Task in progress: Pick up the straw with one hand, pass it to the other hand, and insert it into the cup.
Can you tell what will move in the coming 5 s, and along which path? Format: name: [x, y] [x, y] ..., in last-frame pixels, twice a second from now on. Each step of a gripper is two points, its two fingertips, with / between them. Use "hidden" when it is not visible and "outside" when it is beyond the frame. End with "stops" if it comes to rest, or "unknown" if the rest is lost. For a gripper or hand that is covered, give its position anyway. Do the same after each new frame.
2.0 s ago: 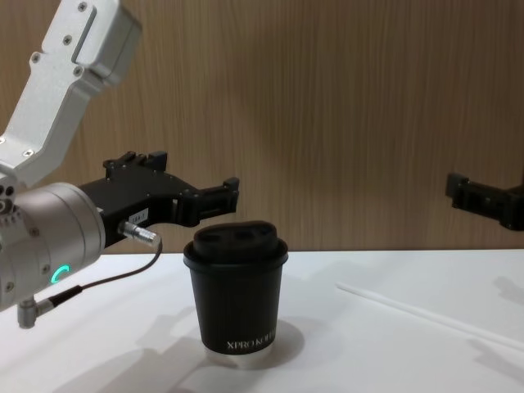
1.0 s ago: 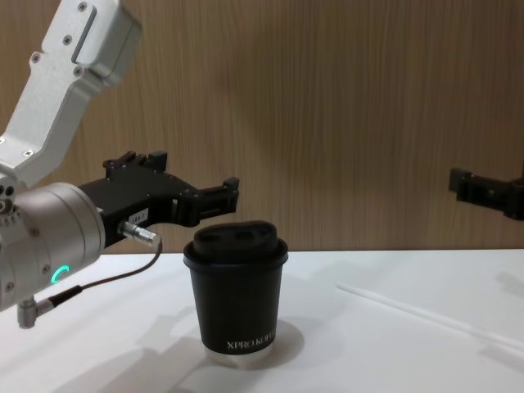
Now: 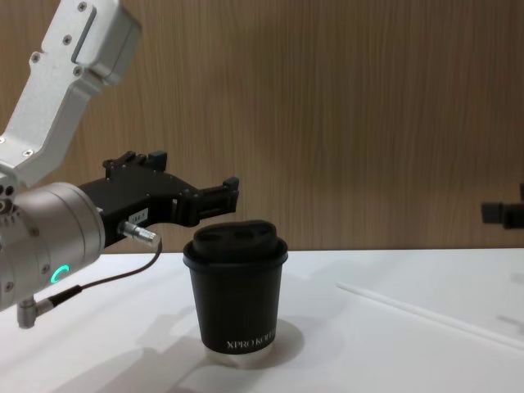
white straw: [432, 317] [432, 317] [432, 317] [432, 317] [432, 317] [432, 317] [432, 317] [432, 317] [432, 317] [427, 318] [425, 280]
right gripper: [486, 213]/[522, 192] [506, 249]/[522, 223] [510, 287]/[522, 255] [503, 308]/[522, 276] [497, 329]/[522, 296] [488, 338]/[513, 305] [483, 346]/[508, 311] [479, 347]/[499, 318] [485, 341]/[493, 327] [493, 334]/[496, 329] [489, 298]/[492, 294]

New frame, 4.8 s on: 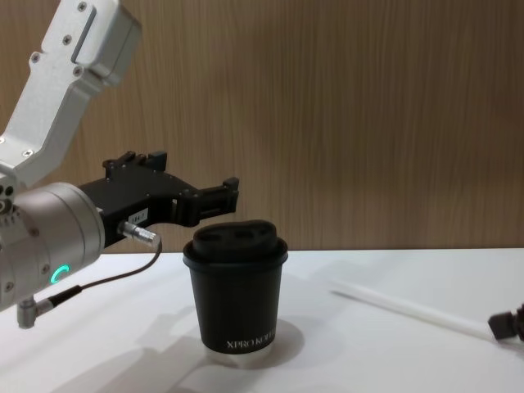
white straw: [427, 314] [422, 229] [416, 144] [400, 77] [368, 35] [334, 25] [317, 24] [310, 25] stops
left gripper: [161, 158]/[233, 184] [161, 158]/[233, 184] [161, 158]/[233, 184] [161, 158]/[233, 184] [161, 158]/[233, 184] [161, 158]/[233, 184] [161, 158]/[233, 184] [160, 145]/[233, 170] [173, 81]/[246, 99] [194, 32]/[265, 32] [213, 5]/[278, 4]
right gripper: [494, 328]/[497, 324] [481, 252]/[484, 248] [468, 176]/[471, 172] [442, 112]/[445, 109] [396, 66]/[400, 63] [349, 39]/[354, 42] [331, 36]/[335, 40] [326, 41]/[331, 45] stops

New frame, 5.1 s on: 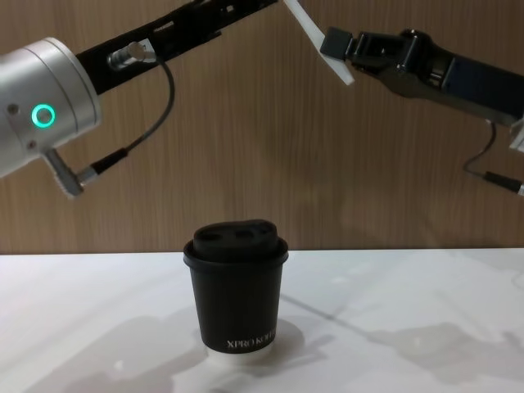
white straw: [309, 25] [309, 25] [309, 25] [309, 25] [309, 25] [308, 25] [308, 25] [307, 25] [299, 26] [285, 27] [279, 29]
left gripper: [217, 0]/[281, 0] [234, 0]/[293, 0] [249, 0]/[303, 0] [251, 0]/[304, 0] [255, 0]/[308, 0] [258, 0]/[302, 0] [260, 0]/[290, 0] [262, 0]/[278, 0] [262, 0]/[272, 0] [261, 0]/[270, 0] [269, 0]/[277, 0]
right gripper: [325, 43]/[329, 47] [325, 43]/[329, 47] [325, 43]/[329, 47] [325, 43]/[329, 47] [325, 43]/[329, 47] [325, 43]/[329, 47] [325, 43]/[329, 47] [325, 43]/[329, 47] [322, 39]/[327, 48] [317, 32]/[325, 50] [313, 25]/[327, 53]

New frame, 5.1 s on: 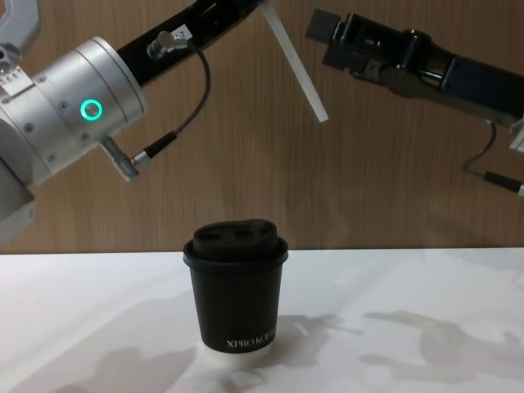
white straw: [278, 29] [272, 46] [221, 66] [178, 78] [169, 90] [176, 102] [187, 108] [195, 116] [196, 122] [198, 136] [205, 170]
left gripper: [272, 0]/[280, 0] [275, 0]/[283, 0] [235, 15]/[242, 15] [195, 34]/[202, 35] [187, 51]/[193, 53] [192, 70]/[199, 72] [203, 82]/[210, 85] [209, 93]/[215, 95] [210, 102]/[217, 105] [212, 117]/[219, 120] [217, 142]/[228, 144]

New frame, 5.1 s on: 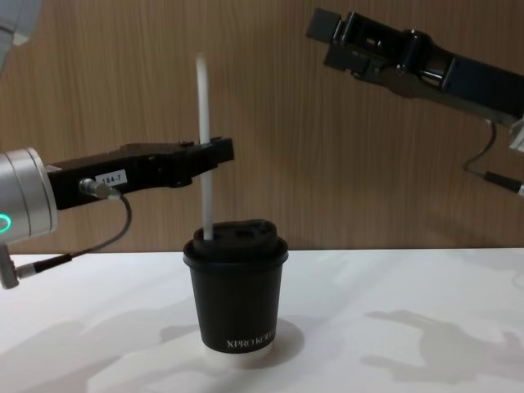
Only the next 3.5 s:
white straw: [206, 177] [197, 205] stops
left gripper: [218, 147]/[229, 149] [214, 136]/[249, 142] [196, 88]/[251, 96] [183, 38]/[245, 47] [191, 16]/[259, 26] [204, 19]/[272, 29] [217, 26]/[282, 34] [226, 27]/[288, 34]
right gripper: [313, 23]/[329, 54] [313, 23]/[329, 54] [313, 23]/[329, 54] [313, 24]/[331, 54] [324, 30]/[349, 52] [367, 40]/[398, 50] [406, 39]/[438, 49] [404, 20]/[443, 35]

